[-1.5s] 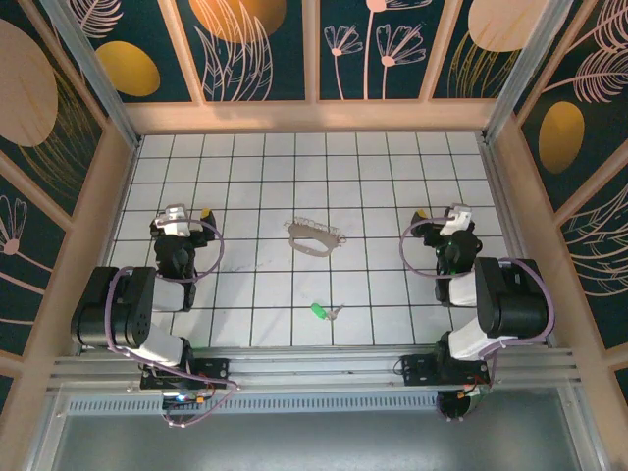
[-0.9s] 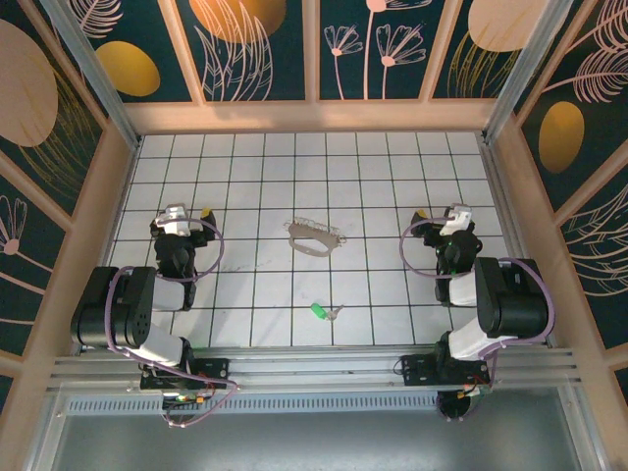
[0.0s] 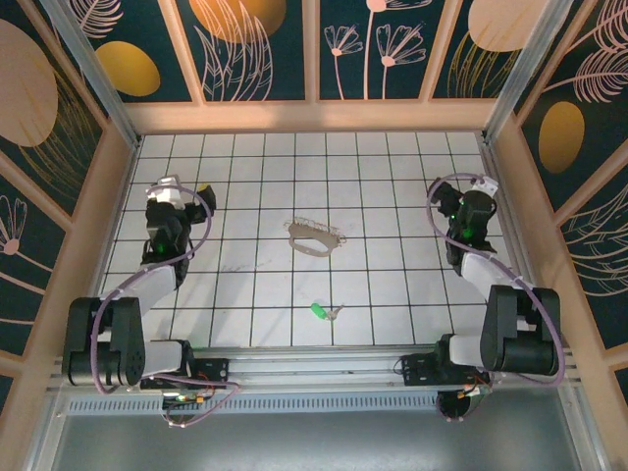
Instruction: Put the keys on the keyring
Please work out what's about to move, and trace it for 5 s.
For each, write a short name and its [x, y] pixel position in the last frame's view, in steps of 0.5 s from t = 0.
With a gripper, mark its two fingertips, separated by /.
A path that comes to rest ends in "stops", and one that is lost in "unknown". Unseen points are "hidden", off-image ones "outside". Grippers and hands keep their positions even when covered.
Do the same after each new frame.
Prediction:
robot's left gripper: [169, 193]/[203, 186] [201, 182]/[230, 176] [252, 202]/[276, 198] [264, 216]/[288, 211] [264, 217]/[288, 212] [265, 212]/[289, 207] stops
robot's right gripper: [442, 181]/[471, 197] [383, 204]/[405, 210] [354, 231]/[371, 233] [341, 250]/[355, 251] [336, 249]/[347, 249] [333, 242]/[342, 242] [334, 240]/[343, 239] [337, 242]/[347, 241] [337, 246]/[345, 246] stops

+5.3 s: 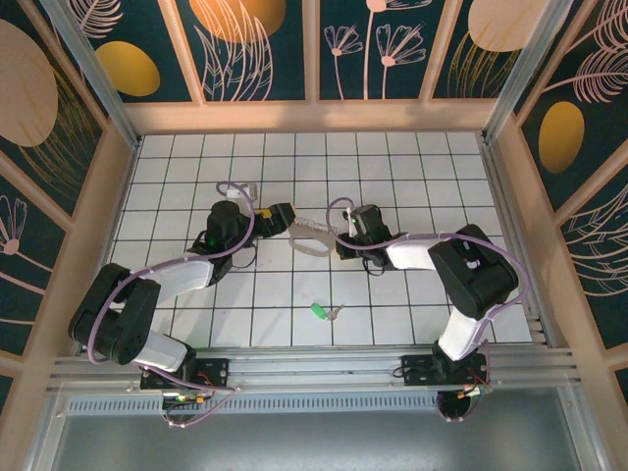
metal keyring holder plate: [314, 236] [314, 236] [314, 234] [323, 224] [331, 218] [329, 218] [322, 220] stops
robot's left gripper: [271, 211]/[293, 207] [272, 211]/[294, 206] [274, 209]/[295, 204] [274, 190]/[298, 187] [296, 182]/[306, 182] [310, 184]/[315, 185] [316, 187]/[319, 190] [317, 191]/[320, 194] [320, 193]/[322, 196] [320, 192]/[321, 193] [322, 189]/[322, 190]
robot's right gripper: [339, 243]/[342, 243] [339, 243]/[342, 243] [342, 241]/[342, 241] [337, 211]/[337, 211] [339, 202]/[339, 202] [336, 198]/[336, 198] [325, 200]/[325, 200] [322, 198]/[322, 198] [322, 195]/[322, 195] stops

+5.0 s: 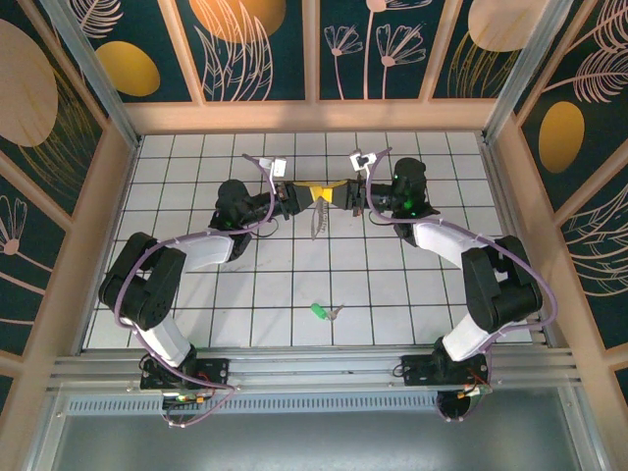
metal keyring holder plate: [320, 218] [323, 216] [328, 217] [328, 217] [327, 215] [330, 216] [331, 217] [331, 217] [331, 216] [332, 217] [336, 209]
robot's left gripper: [322, 189]/[322, 190] [322, 186]/[322, 186] [326, 187]/[326, 187] [327, 188]/[327, 188] [326, 187]/[327, 189] [324, 190]/[327, 192] [324, 188]/[326, 189] [327, 191]/[328, 192] [330, 189]/[330, 189] [332, 190]/[332, 190] [337, 183]/[337, 183]
robot's right gripper: [322, 192]/[322, 192] [323, 190]/[324, 187] [328, 190]/[331, 186] [331, 191]/[331, 191] [331, 192]/[331, 191] [333, 191]/[333, 191] [334, 189]/[334, 189] [334, 189]/[334, 189] [334, 190]/[334, 190] [340, 190]/[343, 187] [376, 180]/[383, 179]

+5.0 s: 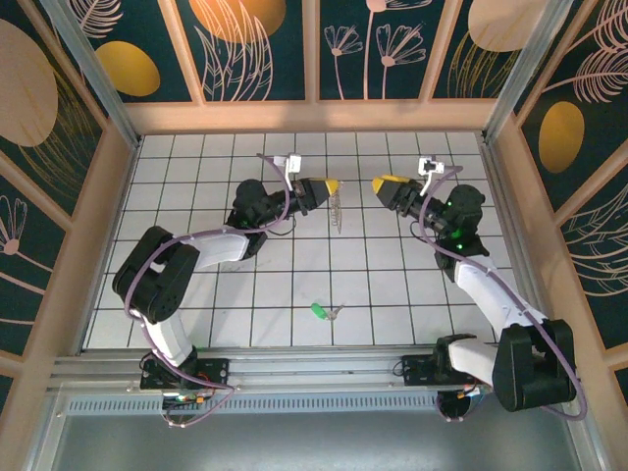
metal keyring holder plate: [336, 209] [327, 202] [319, 195] [311, 189] [305, 185] [304, 186] [306, 188] [306, 189] [306, 194] stops
key with green tag: [326, 312] [326, 312] [326, 312] [326, 312] [326, 312] [326, 312] [326, 311] hidden [336, 266] stops
robot's left gripper: [337, 183]/[337, 183] [327, 173]/[327, 173] [314, 170]/[315, 170] [301, 162]/[301, 162] [298, 161]/[298, 161] [297, 161]/[297, 161] [297, 160]/[298, 160] [297, 162]/[297, 162] [296, 166]/[296, 166] stops
robot's right gripper: [375, 180]/[383, 178] [381, 201]/[389, 204] [368, 228]/[378, 230] [338, 273]/[349, 271] [325, 308]/[338, 300] [319, 316]/[331, 307] [320, 317]/[331, 308] [331, 291]/[334, 289] [335, 259]/[341, 258] stops

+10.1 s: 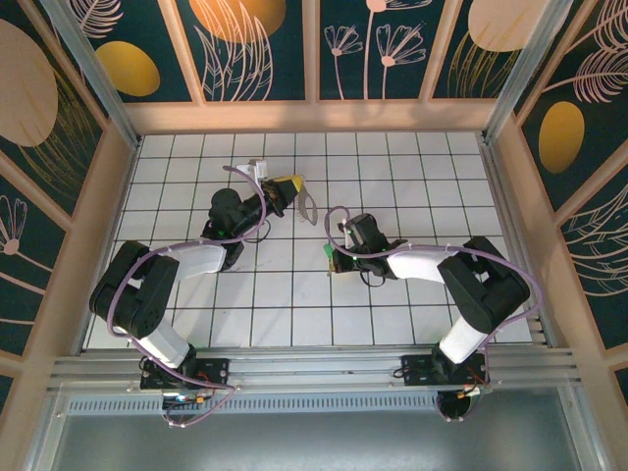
metal keyring holder plate: [307, 204] [310, 205] [321, 214] [324, 223] [323, 225] [321, 228] [322, 230] [325, 235] [326, 234] [325, 231] [323, 227]
key with green tag: [330, 259] [345, 243] [356, 227] [367, 218] [365, 214] [362, 211] [356, 210] [353, 210] [355, 211] [354, 212] [351, 213]
robot's left gripper: [299, 178]/[299, 178] [302, 179]/[303, 179] [317, 188]/[317, 189] [324, 199]/[324, 199] [322, 204]/[322, 204] [320, 203]/[320, 203] [319, 203]/[319, 203] [324, 211]/[324, 211] [327, 215]/[327, 215] [328, 213]/[328, 213] [324, 206]/[324, 206]
robot's right gripper: [336, 258]/[336, 258] [344, 241]/[344, 241] [358, 223]/[358, 223] [372, 212]/[372, 212] [368, 208]/[369, 208] [369, 201]/[370, 201] [362, 201]/[363, 201] [359, 204]/[359, 204] [362, 203]/[362, 203] [359, 206]/[359, 206] [354, 208]/[354, 208]

